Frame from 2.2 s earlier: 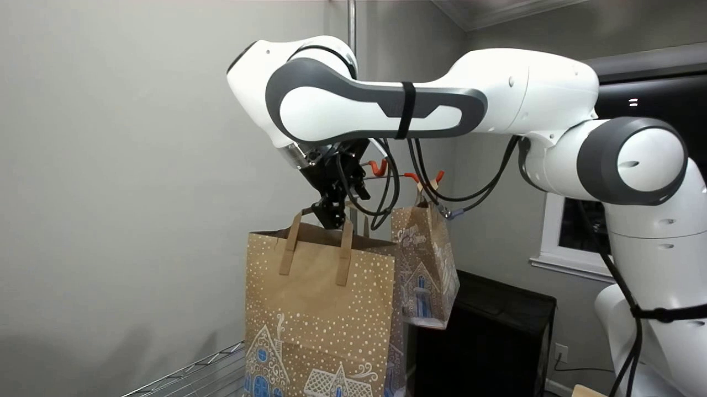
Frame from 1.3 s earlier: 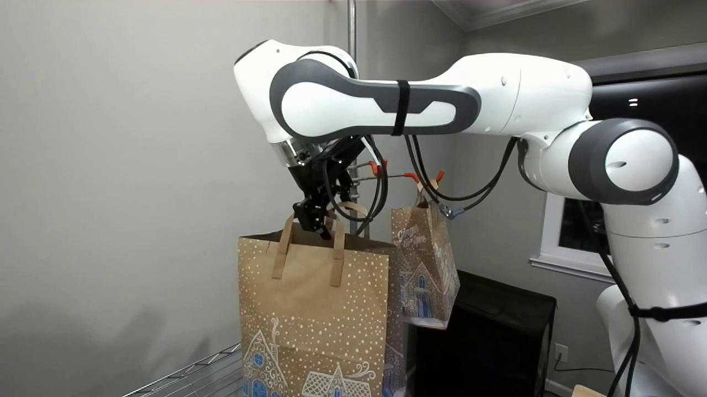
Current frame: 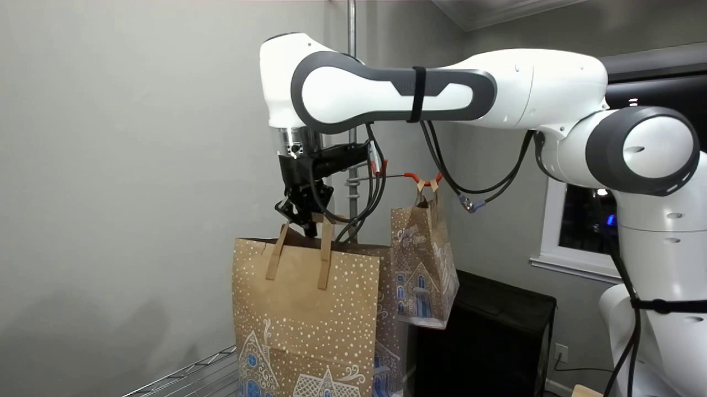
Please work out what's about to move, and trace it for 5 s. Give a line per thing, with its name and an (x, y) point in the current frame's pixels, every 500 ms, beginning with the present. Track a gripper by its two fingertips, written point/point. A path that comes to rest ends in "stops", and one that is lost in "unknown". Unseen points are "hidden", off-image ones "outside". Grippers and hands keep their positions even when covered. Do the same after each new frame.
large brown paper bag with house print: (316, 326) (307, 311) (306, 296) (334, 285) (361, 275) (382, 265) (372, 253) (363, 242) (354, 231) (347, 226) (347, 228)
gripper: (312, 235)/(311, 235) (312, 220)/(312, 221) (314, 201)/(313, 201) (338, 188)/(337, 188) (354, 184)/(354, 185) (357, 175)/(357, 175) (356, 167)/(357, 167) (356, 155)/(357, 156) (363, 152)/(363, 152) (369, 149)/(369, 149) (370, 159)/(370, 159)

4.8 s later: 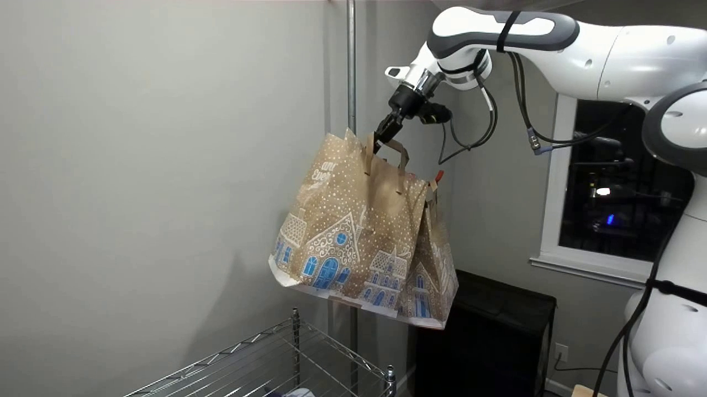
large brown paper bag with house print: (349, 228) (343, 227) (344, 236) (346, 245) (350, 252) (364, 256) (377, 259) (380, 261) (372, 260) (375, 260) (378, 260)
gripper: (371, 154)/(371, 154) (368, 158)/(368, 158) (367, 160)/(367, 160) (363, 170)/(363, 170) (360, 173)/(361, 173) (357, 171)/(361, 170) (361, 172)/(367, 171) (382, 165)/(394, 168) (383, 153)/(396, 157) (379, 157)/(387, 164) (365, 192)/(365, 206)

